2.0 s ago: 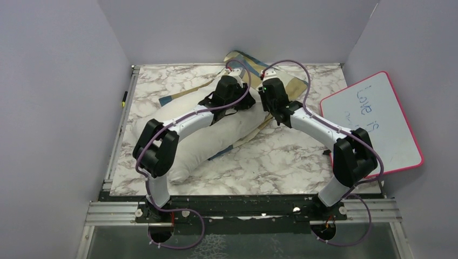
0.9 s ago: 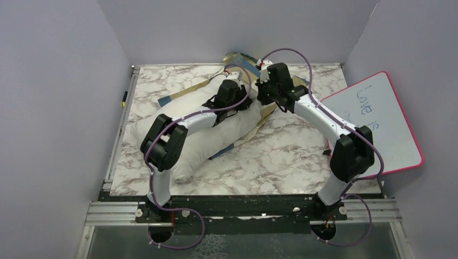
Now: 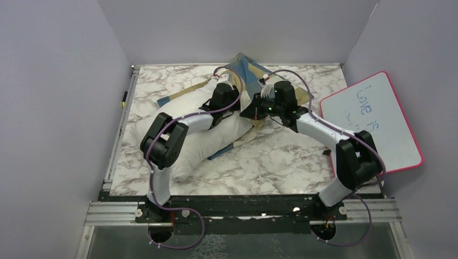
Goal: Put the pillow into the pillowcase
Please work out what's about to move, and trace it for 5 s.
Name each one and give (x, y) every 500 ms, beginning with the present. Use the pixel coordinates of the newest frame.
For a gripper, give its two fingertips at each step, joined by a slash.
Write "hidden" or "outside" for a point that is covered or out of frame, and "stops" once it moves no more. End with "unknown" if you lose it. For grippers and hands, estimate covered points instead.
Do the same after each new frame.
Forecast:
white pillow: (200, 126) (200, 126) (207, 122) (213, 119) (218, 116) stops
blue and tan striped pillowcase: (248, 92) (249, 93) (253, 90) (256, 88) (259, 86) (260, 86) (261, 87) (262, 87) (262, 87) (259, 86) (257, 85)
robot's left gripper: (241, 100)/(244, 100) (239, 101)/(242, 100) (204, 94)/(212, 92) (210, 113)/(216, 112) (244, 98)/(248, 98) (242, 97)/(247, 96) (217, 95)/(225, 93) (217, 102)/(224, 100) (219, 102)/(225, 100) (220, 100)/(225, 99) (214, 101)/(225, 101)
robot's right gripper: (240, 115)/(240, 115) (234, 119)/(234, 119) (235, 104)/(235, 104) (255, 96)/(255, 96) (246, 103)/(246, 103) (256, 112)/(259, 111) (245, 69)/(258, 63) (243, 74)/(253, 66) (234, 71)/(234, 71) (219, 81)/(219, 81) (228, 89)/(238, 87)

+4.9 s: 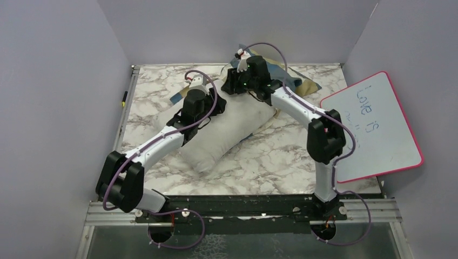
white pillow: (220, 118) (218, 116) (217, 115) (213, 116) (209, 115) stops
blue and tan striped pillowcase: (258, 85) (255, 84) (255, 84) (254, 87) (249, 88) (247, 87) (247, 87) (245, 85) stops
robot's left gripper: (216, 102)/(225, 101) (225, 99)/(237, 110) (242, 103)/(251, 120) (240, 111)/(241, 111) (223, 103)/(223, 103) (225, 102)/(225, 102) (224, 100)/(224, 100) (227, 99)/(227, 99) (229, 99)/(229, 99) (229, 99)/(229, 99) (227, 102)/(227, 102)
robot's right gripper: (222, 89)/(230, 86) (261, 94)/(277, 95) (273, 116)/(290, 117) (272, 121)/(287, 123) (257, 130)/(265, 136) (244, 122)/(249, 129) (234, 138)/(234, 138) (241, 126)/(247, 125) (253, 101)/(261, 97) (250, 95)/(250, 95) (237, 113)/(237, 113)

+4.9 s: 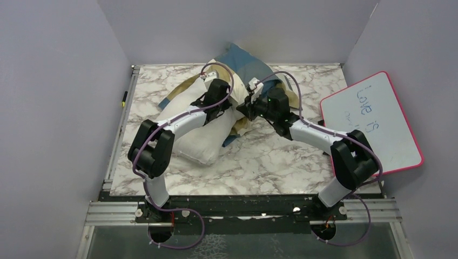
white pillow: (207, 114) (207, 115) (207, 117) (208, 118) (210, 120) (215, 124) (220, 129) stops
blue and tan striped pillowcase: (243, 84) (245, 85) (246, 86) (247, 87) (248, 88) (249, 87) (258, 89) (257, 88) (255, 86) (253, 83) (247, 84)
robot's left gripper: (226, 101)/(226, 101) (227, 102)/(227, 102) (235, 104)/(235, 104) (217, 99)/(232, 97) (180, 111)/(199, 106) (209, 121)/(209, 121) (216, 123)/(216, 123) (216, 122)/(216, 122) (218, 120)/(219, 120) (218, 121)/(218, 121) (209, 125)/(215, 124)
robot's right gripper: (236, 108)/(236, 108) (245, 110)/(245, 110) (245, 110)/(245, 110) (252, 117)/(254, 116) (235, 80)/(246, 75) (228, 85)/(239, 76) (225, 86)/(232, 78) (225, 84)/(225, 84) (216, 92)/(216, 92) (210, 87)/(210, 87) (200, 98)/(202, 96)

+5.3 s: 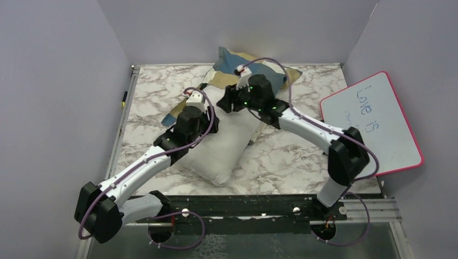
robot's left gripper: (206, 119)/(219, 119) (226, 108)/(240, 117) (234, 115)/(235, 116) (234, 111)/(235, 111) (232, 109)/(233, 109) (232, 110)/(233, 110) (227, 107)/(228, 107) (226, 106)/(227, 105) (224, 101)/(225, 101) (221, 97)/(222, 96) (225, 105)/(226, 105)
robot's right gripper: (219, 103)/(227, 99) (258, 112)/(268, 109) (257, 109)/(266, 103) (256, 101)/(256, 101) (250, 112)/(250, 112) (243, 118)/(243, 118) (246, 126)/(252, 125) (249, 132)/(258, 137) (245, 135)/(245, 135) (240, 150)/(240, 150) (244, 129)/(251, 125)

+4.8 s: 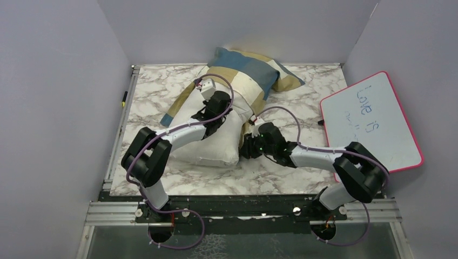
white pillow: (215, 121) (215, 123) (215, 124) (215, 124) (215, 124) (214, 126) (213, 128) (211, 127) (209, 131) stops
blue and tan striped pillowcase: (238, 87) (239, 87) (240, 87) (240, 87) (241, 88) (243, 89) (245, 91) stops
robot's left gripper: (224, 103)/(225, 103) (226, 106)/(226, 105) (227, 107)/(228, 106) (229, 109)/(230, 109) (230, 110)/(231, 110) (231, 112)/(231, 112) (203, 111)/(215, 104) (193, 119)/(201, 114) (208, 120)/(208, 120) stops
robot's right gripper: (240, 150)/(245, 148) (244, 107)/(253, 102) (247, 101)/(247, 101) (242, 114)/(242, 114) (246, 114)/(246, 114) (241, 129)/(241, 129) (245, 127)/(246, 127) (246, 123)/(249, 121) (221, 83)/(229, 75) (211, 87)/(219, 77) (213, 84)/(213, 84)

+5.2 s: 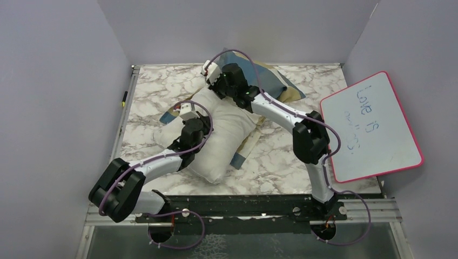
white pillow: (210, 132) (212, 133) (221, 132) (222, 130) (222, 129) (223, 122) (225, 113) (225, 114) (224, 115) (226, 107) (229, 99)
blue and tan striped pillowcase: (244, 94) (242, 90) (221, 90) (217, 88) (218, 87) (215, 84) (212, 81) (213, 80) (214, 80) stops
robot's left gripper: (210, 118)/(210, 118) (212, 118)/(212, 118) (224, 125)/(227, 123) (221, 119)/(235, 121) (230, 103)/(241, 121) (237, 117)/(237, 117) (229, 81)/(229, 81) (227, 96)/(236, 112) (231, 129)/(236, 150) (241, 110)/(241, 110) (244, 89)/(244, 89)
robot's right gripper: (211, 88)/(211, 88) (202, 94)/(202, 94) (193, 102)/(193, 101) (228, 90)/(241, 84) (256, 99)/(271, 97) (264, 112)/(278, 114) (279, 116)/(289, 126) (282, 116)/(293, 125) (282, 116)/(294, 124) (285, 114)/(297, 122) (282, 115)/(288, 125)

